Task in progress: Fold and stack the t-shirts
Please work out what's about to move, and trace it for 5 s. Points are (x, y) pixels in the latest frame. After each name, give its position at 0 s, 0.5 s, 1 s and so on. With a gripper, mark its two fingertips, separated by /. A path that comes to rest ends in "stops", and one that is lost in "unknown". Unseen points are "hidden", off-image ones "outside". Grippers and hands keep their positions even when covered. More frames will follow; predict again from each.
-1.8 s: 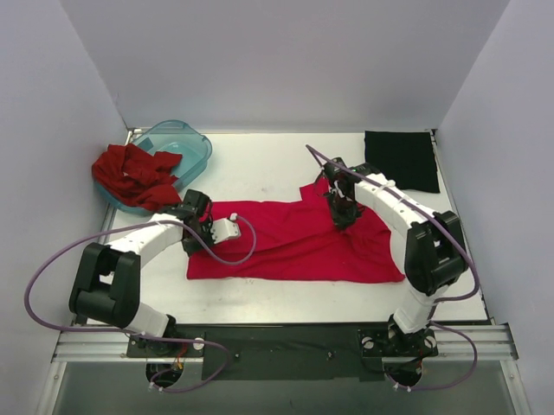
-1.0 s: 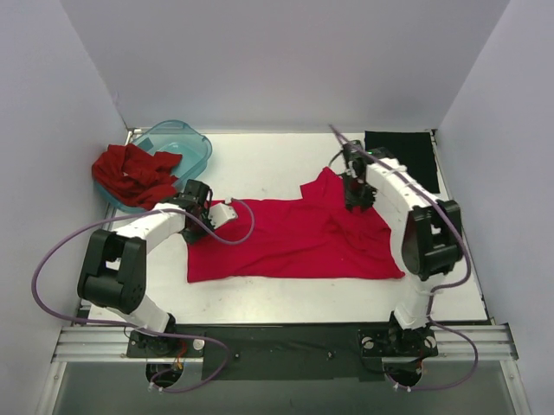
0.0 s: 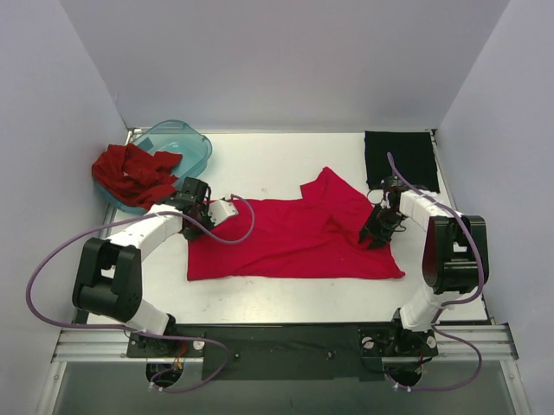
bright red t-shirt: (299, 236) (299, 235) (300, 231) (302, 202) (300, 173) (300, 193) (291, 236) (287, 254) (287, 250) stops
robot's left gripper: (195, 235)/(195, 235) (195, 234)/(195, 234) (193, 221)/(193, 221) (175, 212)/(175, 212) (170, 55)/(170, 55) (174, 126)/(174, 126) (175, 274)/(175, 274) (178, 270)/(178, 270) (180, 255)/(180, 255) (178, 257)/(178, 257) (174, 237)/(181, 247)
robot's right gripper: (360, 242)/(367, 248) (362, 246)/(364, 247) (378, 220)/(380, 222) (409, 223)/(411, 225) (444, 58)/(445, 60) (436, 135)/(438, 137) (385, 298)/(388, 300) (381, 282)/(383, 284) (373, 247)/(375, 248) (372, 242)/(374, 242) (389, 230)/(404, 237)

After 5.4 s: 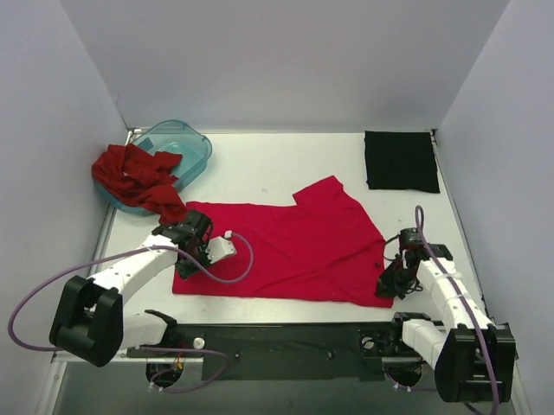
bright red t-shirt: (287, 248) (296, 251) (296, 251) (296, 251) (296, 251) (296, 251) (297, 253) (292, 258) (298, 268) (301, 274) (301, 274)
robot's left gripper: (187, 271)/(189, 276) (199, 282)/(201, 293) (192, 210)/(202, 223) (188, 208)/(195, 222) (198, 204)/(203, 217) (201, 207)/(206, 220) (201, 218)/(201, 218) (195, 215)/(195, 215) (189, 266)/(189, 266) (193, 263)/(194, 272) (194, 236)/(199, 250)
robot's right gripper: (376, 293)/(377, 295) (395, 294)/(396, 297) (395, 182)/(412, 194) (339, 177)/(355, 180) (336, 188)/(338, 189) (341, 174)/(343, 174) (341, 184)/(343, 184) (358, 213)/(360, 214) (370, 267)/(373, 269) (370, 275)/(375, 278) (377, 236)/(393, 246)

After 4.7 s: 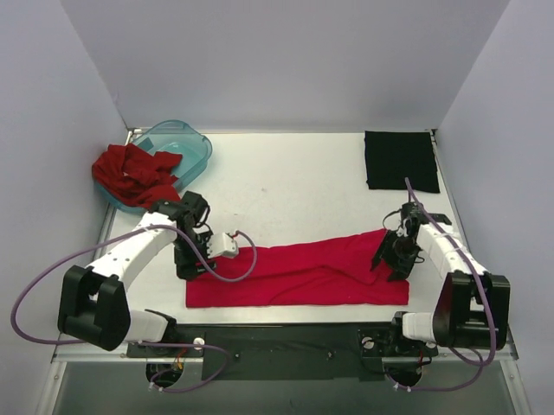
bright red t-shirt: (301, 274) (301, 274) (302, 269) (295, 257) (293, 254) (289, 249) (281, 236) (278, 236) (283, 228) (298, 212) (298, 212)
robot's left gripper: (192, 262)/(193, 280) (193, 235)/(200, 249) (205, 254)/(205, 254) (196, 254)/(196, 254) (186, 236)/(193, 242) (199, 262)/(202, 267) (226, 271)/(227, 281) (207, 264)/(211, 273) (212, 267)/(216, 279) (234, 267)/(232, 283) (241, 278)/(237, 293)
robot's right gripper: (372, 270)/(386, 279) (373, 236)/(387, 244) (381, 233)/(383, 234) (375, 212)/(382, 216) (388, 231)/(390, 232) (366, 230)/(368, 231) (336, 174)/(345, 178) (348, 187)/(358, 194) (335, 149)/(336, 152) (335, 142)/(354, 161) (314, 282)/(335, 290)

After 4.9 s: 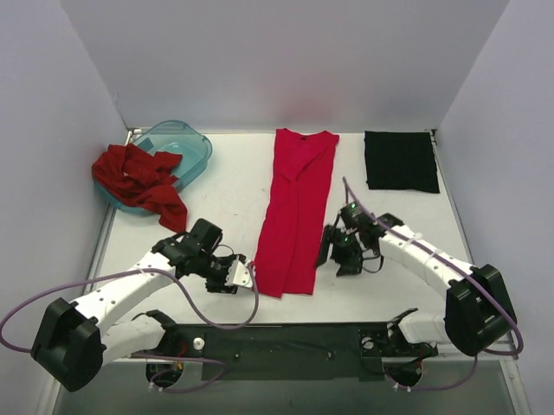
bright red t-shirt: (298, 212) (298, 212) (305, 223) (306, 226) (306, 227) (305, 221) (306, 204) (306, 199) stops
robot's left gripper: (241, 276)/(237, 292) (244, 277)/(240, 293) (267, 293)/(258, 311) (286, 294)/(275, 307) (281, 306)/(281, 306) (282, 268)/(282, 268) (280, 216)/(280, 216) (282, 208)/(282, 208) (274, 199)/(280, 202) (279, 205)/(281, 209) (287, 249)/(286, 264)
robot's right gripper: (315, 265)/(336, 273) (305, 289)/(307, 290) (331, 305)/(334, 308) (328, 305)/(337, 311) (329, 300)/(331, 301) (329, 280)/(332, 281) (329, 223)/(331, 224) (329, 213)/(331, 215) (331, 192)/(341, 200) (321, 210)/(323, 211) (321, 201)/(323, 201)

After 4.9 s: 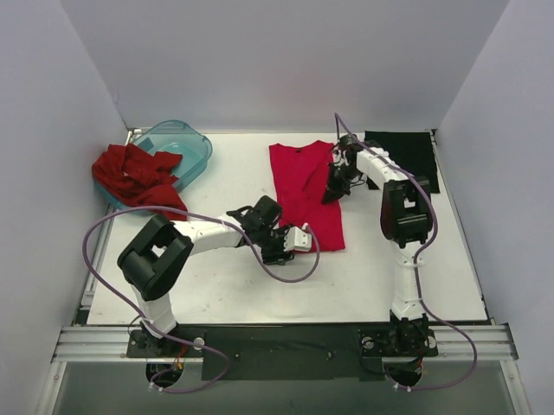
bright red t-shirt: (307, 197) (307, 197) (306, 197) (306, 197) (304, 200) (302, 205) (303, 246) (292, 275) (290, 277) (292, 270) (292, 270)
robot's left gripper: (287, 249)/(286, 264) (290, 246)/(287, 263) (291, 255)/(291, 255) (289, 256)/(289, 256) (288, 257)/(288, 257) (283, 260)/(283, 260) (261, 282)/(261, 282) (252, 265)/(252, 265) (261, 239)/(261, 239) (257, 211)/(265, 220) (262, 245)/(264, 247)
robot's right gripper: (321, 202)/(323, 203) (331, 196)/(345, 199) (335, 205)/(337, 205) (331, 195)/(341, 198) (338, 231)/(354, 239) (332, 251)/(334, 252) (323, 298)/(326, 299) (319, 279)/(321, 281) (323, 251)/(325, 252) (331, 219)/(340, 224) (316, 240)/(318, 241)

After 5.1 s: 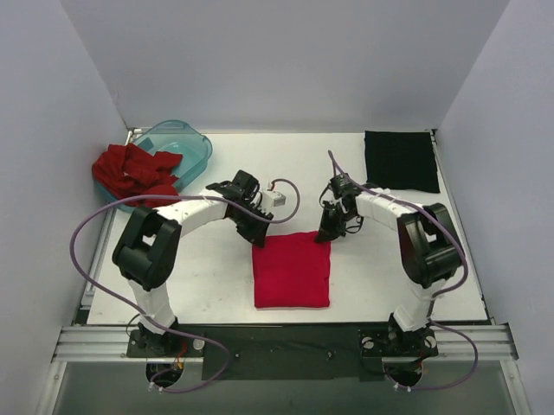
bright red t-shirt: (292, 270) (290, 261) (290, 254) (298, 235) (340, 182) (371, 161) (390, 156) (400, 155) (407, 157) stops
robot's left gripper: (262, 245)/(264, 246) (259, 235)/(265, 239) (246, 233)/(255, 237) (237, 216)/(247, 220) (227, 212)/(237, 216) (226, 212)/(237, 218) (225, 213)/(237, 220) (224, 216)/(236, 223) (220, 220)/(232, 227) (213, 212)/(226, 221) (179, 226)/(203, 233)
robot's right gripper: (315, 241)/(317, 242) (314, 220)/(329, 225) (309, 249)/(325, 256) (311, 230)/(313, 230) (357, 163)/(360, 162) (382, 139)/(385, 138) (404, 136)/(407, 135) (420, 135)/(423, 134) (428, 132)/(457, 129) (414, 137)/(449, 134) (369, 215)/(402, 216)

